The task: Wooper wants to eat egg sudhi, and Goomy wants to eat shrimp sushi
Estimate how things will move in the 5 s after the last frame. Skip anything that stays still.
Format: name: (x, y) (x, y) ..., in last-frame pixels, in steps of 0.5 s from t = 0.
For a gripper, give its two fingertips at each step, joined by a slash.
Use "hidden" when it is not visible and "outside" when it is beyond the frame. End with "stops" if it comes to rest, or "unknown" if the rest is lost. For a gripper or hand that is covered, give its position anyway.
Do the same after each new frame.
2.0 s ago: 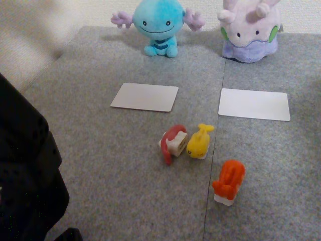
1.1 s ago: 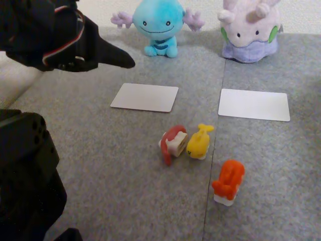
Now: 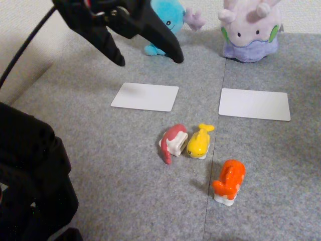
yellow egg sushi toy: (200, 143) (200, 143) (200, 143) (200, 143) (196, 142) (194, 142) (189, 135) (178, 94) (150, 61) (146, 74) (148, 83)
red tuna sushi toy: (173, 143) (173, 143) (173, 144) (166, 140) (158, 136) (161, 137) stops
gripper: (126, 67)/(166, 67) (170, 111)/(217, 112) (191, 144)/(235, 148) (186, 154)/(223, 159) (178, 149)/(194, 150) (186, 152)/(188, 152) (182, 151)/(184, 151) (178, 88)/(179, 88) (145, 54)/(146, 54) (147, 88)/(148, 88) (148, 101)/(149, 101)

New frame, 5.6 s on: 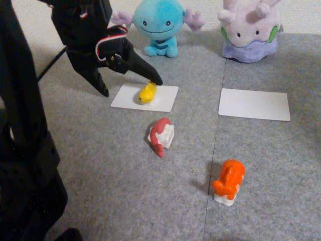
orange shrimp sushi toy: (229, 182) (229, 182) (229, 182) (229, 182) (229, 182) (229, 182) (226, 174) (218, 152) (211, 125) (209, 74) (216, 51)
gripper: (113, 96)/(154, 92) (93, 36)/(143, 30) (146, 31)/(208, 24) (183, 116)/(253, 129) (205, 164)/(271, 189) (193, 192)/(243, 211) (203, 195)/(223, 203) (202, 186)/(202, 186) (184, 95)/(184, 95) (178, 60)/(178, 60) (219, 56)/(219, 56)

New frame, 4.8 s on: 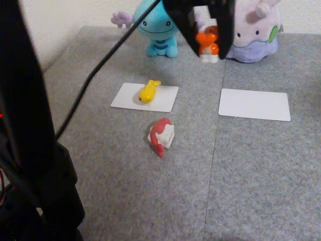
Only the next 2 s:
orange shrimp sushi toy: (209, 44) (227, 62) (245, 80) (260, 96) (263, 101)
gripper: (205, 57)/(205, 57) (235, 74)/(235, 74) (247, 97)/(247, 97) (255, 106)/(256, 106) (254, 106)/(276, 105)

